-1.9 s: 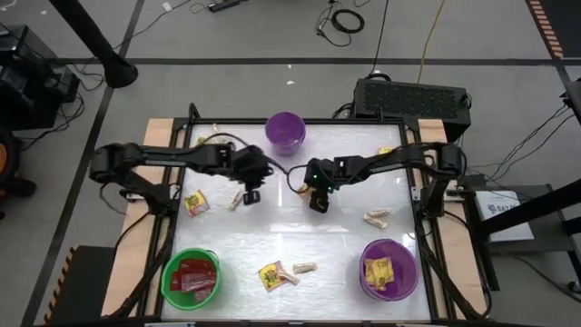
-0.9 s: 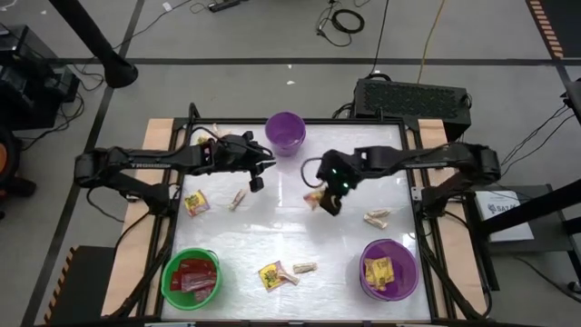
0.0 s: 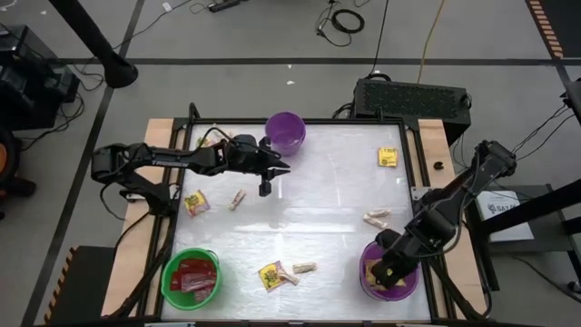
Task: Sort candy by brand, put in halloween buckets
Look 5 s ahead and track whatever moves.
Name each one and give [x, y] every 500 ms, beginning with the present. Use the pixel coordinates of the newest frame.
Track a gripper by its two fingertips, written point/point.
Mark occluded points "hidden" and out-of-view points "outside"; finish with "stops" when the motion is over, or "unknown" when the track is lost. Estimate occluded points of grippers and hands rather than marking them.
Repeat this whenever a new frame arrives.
yellow candy packet: [388, 157] [388, 157] [388, 157] [388, 157] [388, 157] [388, 157] [388, 157] [377, 190] [366, 222] [364, 250] [375, 272]
robot's left gripper: [290, 168]/[290, 172] [290, 167]/[290, 171] [290, 167]/[290, 171] [289, 168]/[290, 172] [290, 167]/[291, 170] [294, 161]/[295, 164] [295, 165]/[297, 167] [293, 176]/[294, 179] [283, 186]/[283, 190] stops
robot's right gripper: [395, 279]/[395, 279] [401, 273]/[401, 272] [389, 260]/[394, 255] [378, 174]/[384, 172] [375, 160]/[380, 159] [379, 162]/[384, 160] [377, 163]/[377, 163] [358, 172]/[358, 172] [346, 205]/[346, 205] [381, 261]/[381, 261] [389, 268]/[390, 267]

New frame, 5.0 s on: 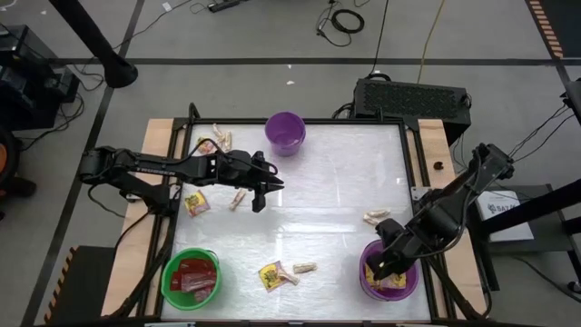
yellow candy packet: [196, 203] [196, 203] [196, 203] [196, 203] [196, 203] [196, 204] [197, 205] [211, 202] [241, 197] [267, 193] [271, 192]
robot's left gripper: [284, 183]/[284, 187] [280, 182]/[281, 186] [245, 186]/[246, 190] [196, 194]/[197, 198] [200, 198]/[201, 202] [201, 199]/[204, 206] [202, 203]/[206, 210] [220, 201]/[220, 201] [253, 191]/[253, 191] [270, 194]/[270, 194] [275, 192]/[275, 192]
robot's right gripper: [389, 268]/[390, 267] [376, 254]/[381, 251] [308, 220]/[310, 214] [289, 226]/[290, 220] [293, 226]/[294, 220] [297, 225]/[298, 220] [296, 218]/[297, 213] [296, 216]/[297, 211] [291, 211]/[291, 205] [280, 195]/[278, 187] [280, 194]/[278, 186]

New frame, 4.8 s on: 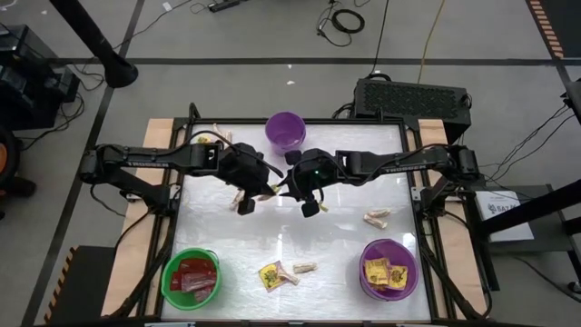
yellow candy packet: [270, 193] [273, 192] [295, 194] hidden [384, 280] [382, 278] stops
robot's left gripper: [274, 193]/[274, 193] [277, 191]/[277, 191] [269, 183]/[269, 193] [229, 148]/[233, 159] [204, 140]/[211, 148] [201, 145]/[209, 152] [204, 150]/[212, 158] [208, 152]/[209, 153] [210, 155]/[210, 155] [242, 162]/[242, 162] [279, 185]/[279, 185]
robot's right gripper: [280, 193]/[278, 186] [281, 192]/[280, 189] [290, 192]/[290, 192] [357, 233]/[357, 233] [385, 270]/[385, 270] [385, 270]/[386, 268] [390, 276]/[394, 269] [384, 274]/[389, 267] [361, 253]/[365, 245] [332, 192]/[337, 184] [294, 180]/[296, 170]

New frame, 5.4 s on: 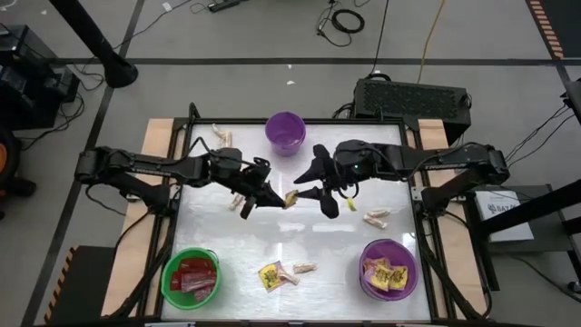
yellow candy packet: [290, 199] [291, 198] [295, 198] [328, 214] [367, 261] hidden [381, 264] stops
robot's left gripper: [285, 204]/[285, 204] [286, 204]/[286, 204] [286, 202]/[285, 205] [284, 183]/[283, 191] [284, 163]/[285, 170] [284, 166]/[284, 174] [282, 166]/[282, 175] [281, 167]/[282, 175] [280, 176]/[281, 184] [265, 204]/[266, 212] [242, 210]/[243, 219]
robot's right gripper: [295, 194]/[295, 183] [293, 201]/[292, 190] [294, 195]/[294, 194] [333, 208]/[333, 208] [374, 257]/[374, 257] [382, 265]/[383, 264] [389, 260]/[392, 258] [383, 269]/[386, 266] [350, 252]/[352, 248] [291, 268]/[290, 263] [271, 270]/[270, 267]

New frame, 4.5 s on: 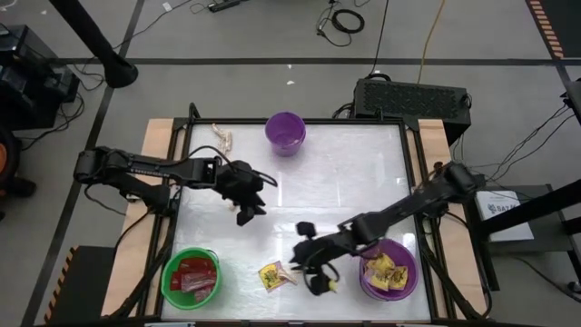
yellow candy packet: [272, 276] [272, 276] [272, 276] [272, 276] [273, 275] [275, 271] [284, 262] [297, 250] [356, 270] [376, 269] [385, 271]
robot's left gripper: [265, 204]/[266, 212] [242, 210]/[243, 219] [243, 203]/[244, 213] [244, 203]/[245, 213] [244, 203]/[245, 213] [245, 201]/[246, 211] [248, 198]/[250, 208] [257, 195]/[258, 204] [278, 181]/[280, 190] [282, 172]/[286, 180] [281, 170]/[285, 177]
robot's right gripper: [291, 268]/[290, 263] [271, 270]/[270, 267] [270, 265]/[269, 262] [271, 265]/[271, 260] [275, 266]/[274, 256] [277, 260]/[277, 259] [284, 247]/[284, 247] [304, 240]/[304, 240] [367, 263]/[367, 263] [387, 259]/[387, 259] [393, 259]/[393, 259]

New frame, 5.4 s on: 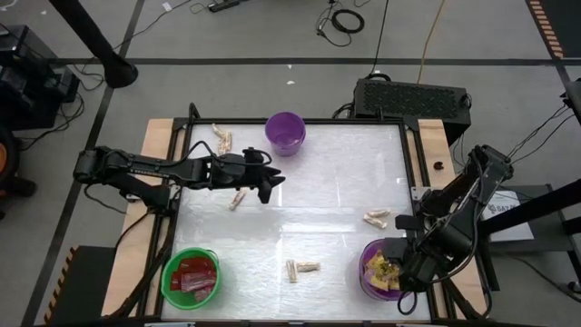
robot's left gripper: [281, 171]/[286, 178] [275, 179]/[279, 186] [267, 170]/[270, 179] [251, 163]/[255, 171] [247, 168]/[250, 177] [242, 175]/[245, 184] [242, 172]/[245, 181] [241, 171]/[245, 179] [246, 164]/[251, 173] stops
robot's right gripper: [395, 256]/[395, 256] [399, 261]/[399, 261] [389, 256]/[391, 249] [362, 241]/[364, 233] [319, 220]/[320, 212] [316, 204]/[320, 199] [362, 209]/[366, 203] [378, 216]/[380, 209] [384, 219]/[385, 213] [378, 214]/[378, 213] [347, 200]/[347, 200]

